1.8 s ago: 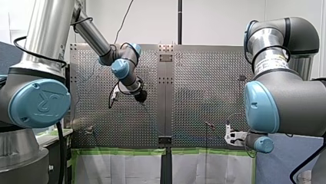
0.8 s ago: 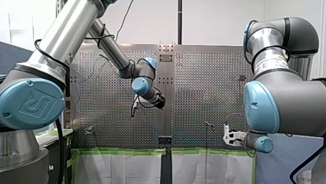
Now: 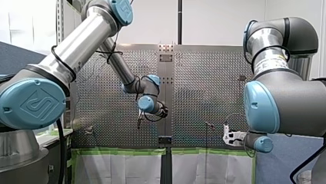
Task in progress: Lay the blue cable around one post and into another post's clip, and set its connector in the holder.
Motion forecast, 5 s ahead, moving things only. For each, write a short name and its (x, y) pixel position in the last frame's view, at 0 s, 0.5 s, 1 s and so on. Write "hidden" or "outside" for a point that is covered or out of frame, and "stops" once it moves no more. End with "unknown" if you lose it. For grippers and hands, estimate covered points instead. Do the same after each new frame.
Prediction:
blue cable: (157, 115) (157, 122) (155, 127) (154, 132) (153, 134) stops
robot's left gripper: (166, 113) (168, 121) (168, 131) (168, 138) (169, 138) (167, 136) (166, 133) (168, 134) stops

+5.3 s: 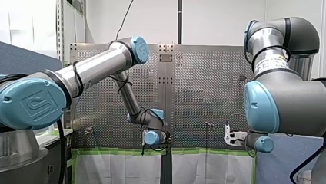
blue cable: (152, 135) (152, 135) (152, 135) (152, 135) (153, 135) (155, 134) (156, 133) (157, 132) (158, 130) stops
robot's left gripper: (167, 136) (168, 136) (168, 136) (169, 136) (173, 136) (178, 133) (181, 132) (184, 132) (187, 129) (188, 129) (190, 127)
robot's right gripper: (230, 135) (230, 135) (230, 135) (230, 135) (233, 135) (238, 133) (242, 130) (245, 128) (247, 127) (248, 125) (248, 123)

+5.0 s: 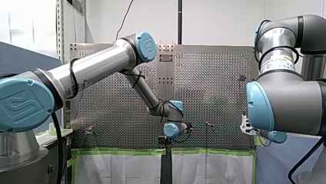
robot's left gripper: (190, 127) (190, 131) (190, 129) (190, 129) (190, 132) (189, 130) (190, 129) (190, 129) (196, 127) (200, 129) (201, 129)

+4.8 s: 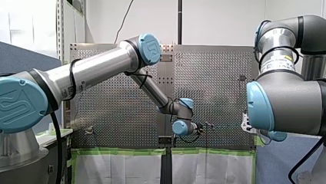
blue cable: (160, 127) (160, 126) (160, 120) (160, 115) (160, 109) (161, 107) (162, 106) (162, 105) (161, 106) (160, 109) (159, 111)
robot's left gripper: (201, 129) (201, 129) (201, 129) (198, 123) (194, 113) (193, 108) (185, 100) (179, 95) (171, 87) (160, 90) (152, 96)

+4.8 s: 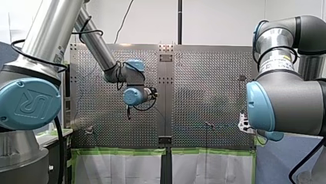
blue cable: (159, 111) (159, 111) (159, 111) (159, 111) (161, 106) (161, 104) (161, 103) (161, 102) (161, 100) stops
robot's left gripper: (154, 93) (148, 102) (142, 109) stops
robot's right gripper: (246, 122) (245, 122) (245, 122) (245, 122) (250, 120) (249, 109) (244, 94) (240, 95) (237, 89) (240, 87) (241, 80)

